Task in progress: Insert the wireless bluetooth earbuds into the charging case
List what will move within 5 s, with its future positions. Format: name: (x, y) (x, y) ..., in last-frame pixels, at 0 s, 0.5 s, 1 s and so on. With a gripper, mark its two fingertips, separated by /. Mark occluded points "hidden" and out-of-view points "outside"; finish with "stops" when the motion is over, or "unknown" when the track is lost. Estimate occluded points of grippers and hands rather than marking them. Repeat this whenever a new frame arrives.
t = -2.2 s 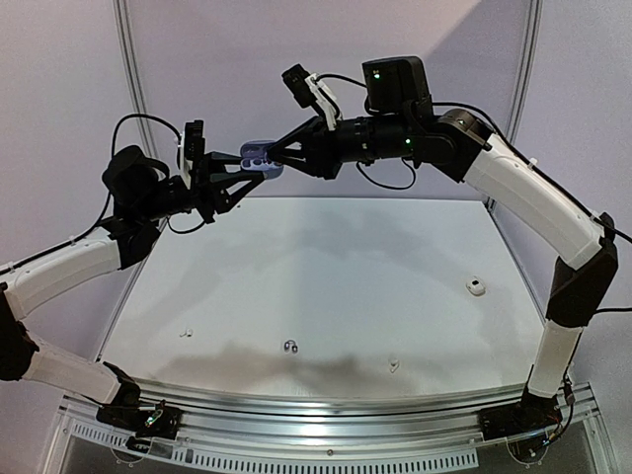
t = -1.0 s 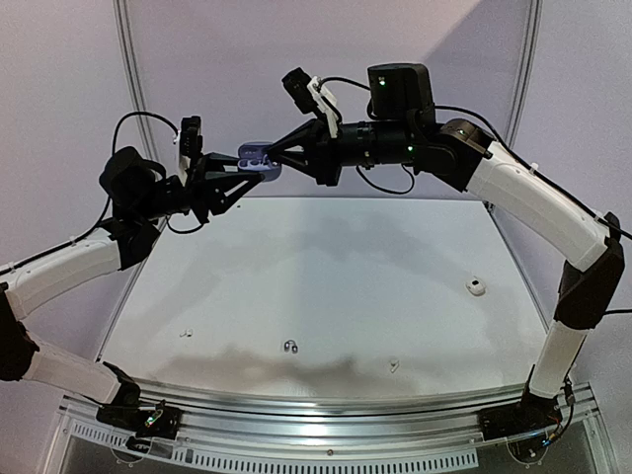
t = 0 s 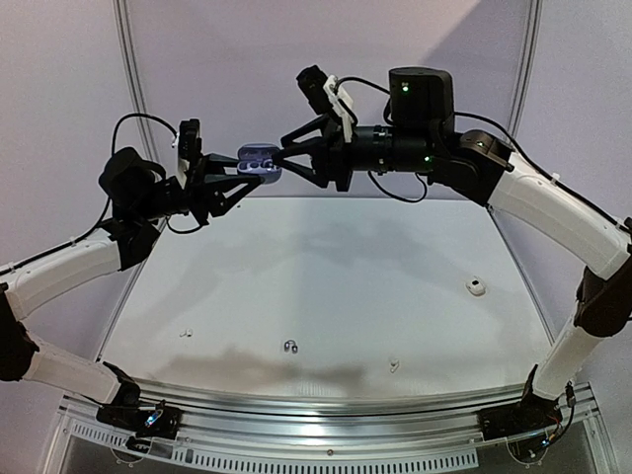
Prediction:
purple charging case: (259, 164) (251, 168) (218, 202) (199, 237) (200, 254) stops
purple clip earbud: (268, 164) (261, 167) (228, 201) (208, 236) (209, 254) stops
purple clip earbud: (290, 347) (290, 347) (290, 347) (290, 347) (290, 347) (290, 347) (290, 347) (289, 348) (289, 353) (293, 357) (295, 359)
robot's left gripper: (257, 167)/(257, 178) (248, 171)/(249, 181) (210, 194)/(213, 203) (195, 238)/(200, 247) (199, 263)/(203, 271) (198, 261)/(202, 269) stops
robot's right gripper: (275, 159)/(283, 143) (324, 119)/(342, 111) (299, 224)/(317, 218) (283, 309)/(297, 297) (289, 317)/(300, 307) (292, 331)/(301, 321) (292, 338)/(298, 331) (289, 345)/(294, 340) (286, 352)/(290, 347) (290, 354)/(291, 352) (294, 351)/(294, 351)

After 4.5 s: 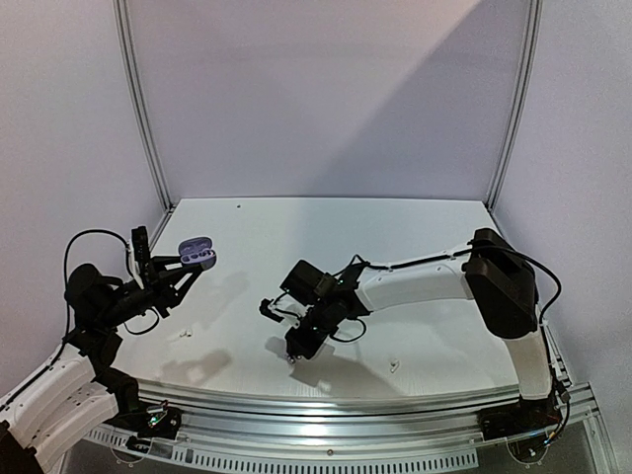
robot's right gripper: (291, 353)/(292, 352) (294, 351)/(294, 350) (293, 321)/(293, 321) (279, 335)/(299, 313) (272, 348)/(284, 337) (279, 356)/(286, 350) (286, 362)/(292, 358) (285, 359)/(292, 354) (288, 352)/(295, 342) (291, 348)/(292, 336) (297, 352)/(297, 340)

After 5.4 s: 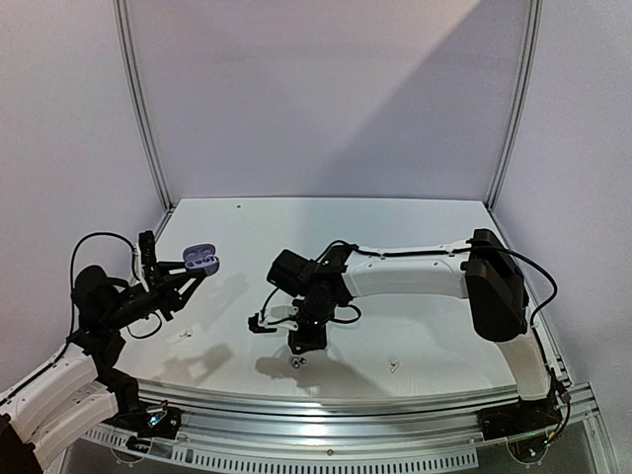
purple clip earbud: (298, 361) (298, 363) (299, 368) (301, 377) (301, 382) stops
robot's right gripper: (296, 352)/(296, 341) (298, 359)/(297, 348) (298, 364)/(297, 354) (301, 374)/(300, 364) (303, 379)/(302, 371) (303, 380)/(303, 372) (298, 379)/(299, 369) (294, 383)/(297, 366) (293, 386)/(296, 371) (294, 390)/(296, 376) (297, 390)/(299, 378)

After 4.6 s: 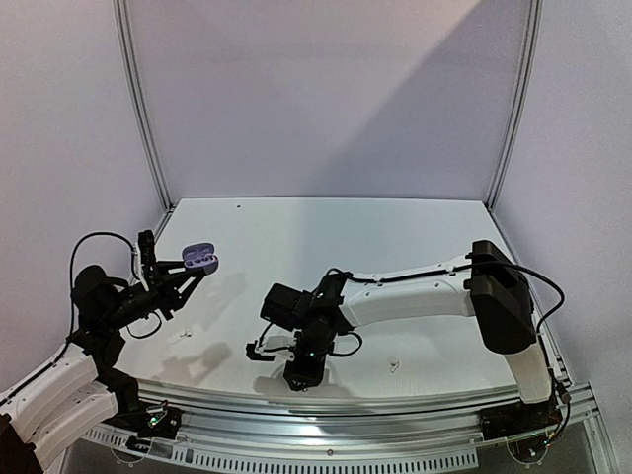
purple charging case: (200, 260) (200, 260) (200, 260) (200, 260) (200, 260) (201, 260) (213, 262) (223, 251) (232, 240) (237, 235) (237, 235)
purple clip earbud: (300, 386) (300, 386) (300, 386) (301, 385) (300, 377) (298, 364) (275, 296) (260, 272) (244, 248) hidden hidden
robot's left gripper: (199, 264)/(203, 271) (199, 264)/(203, 271) (199, 264)/(203, 271) (199, 264)/(203, 271) (198, 264)/(203, 271) (198, 264)/(203, 271) (213, 269)/(217, 277) (236, 241)/(240, 251) (246, 237)/(250, 248) stops
robot's right gripper: (294, 390)/(297, 376) (297, 390)/(299, 378) (297, 391)/(300, 378) (297, 388)/(300, 378) (297, 376)/(299, 368) (302, 369)/(304, 361) (273, 275)/(277, 264) (246, 236)/(250, 224) (241, 228)/(245, 216) (243, 229)/(247, 217) (244, 233)/(248, 221)

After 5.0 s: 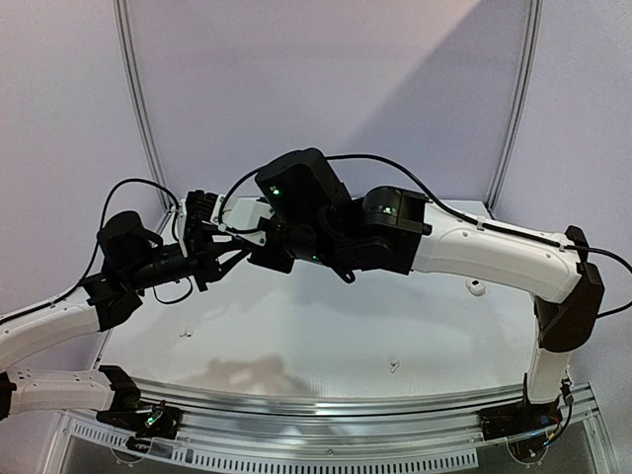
purple charging case: (237, 235) (237, 235) (237, 235) (236, 237) (241, 239) (248, 243) (250, 250) (246, 243) (240, 232) stops
robot's left gripper: (248, 235)/(252, 245) (248, 235)/(252, 245) (248, 235)/(252, 245) (247, 234)/(251, 243) (246, 232)/(249, 242) (245, 244)/(248, 259) (247, 247)/(250, 262) (245, 241)/(248, 253) (239, 231)/(236, 241) stops
robot's right gripper: (244, 233)/(248, 221) (241, 237)/(245, 223) (238, 238)/(244, 220) (231, 241)/(237, 220) (219, 229)/(228, 207) (248, 191)/(265, 175) (246, 235)/(258, 220) (260, 250)/(277, 225) (250, 230)/(259, 211) (241, 234)/(247, 221) (241, 237)/(244, 228)

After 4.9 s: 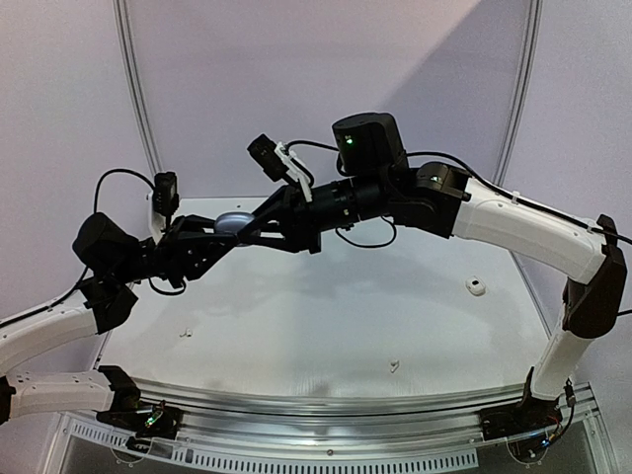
purple charging case: (237, 229) (276, 240) (292, 298) (292, 307) stops
robot's left gripper: (237, 227)/(234, 237) (216, 213)/(239, 236) (212, 220)/(237, 244) (214, 220)/(238, 245) (215, 220)/(238, 245) (215, 219)/(238, 244) (214, 221)/(237, 247) stops
robot's right gripper: (240, 237)/(244, 228) (280, 236)/(285, 233) (292, 299)/(298, 300) (291, 306)/(301, 309) (288, 300)/(308, 307) (309, 265)/(341, 261) (446, 243)/(482, 246) (464, 269)/(497, 272) (463, 286)/(491, 287) (465, 289)/(485, 288) (466, 288)/(482, 287)

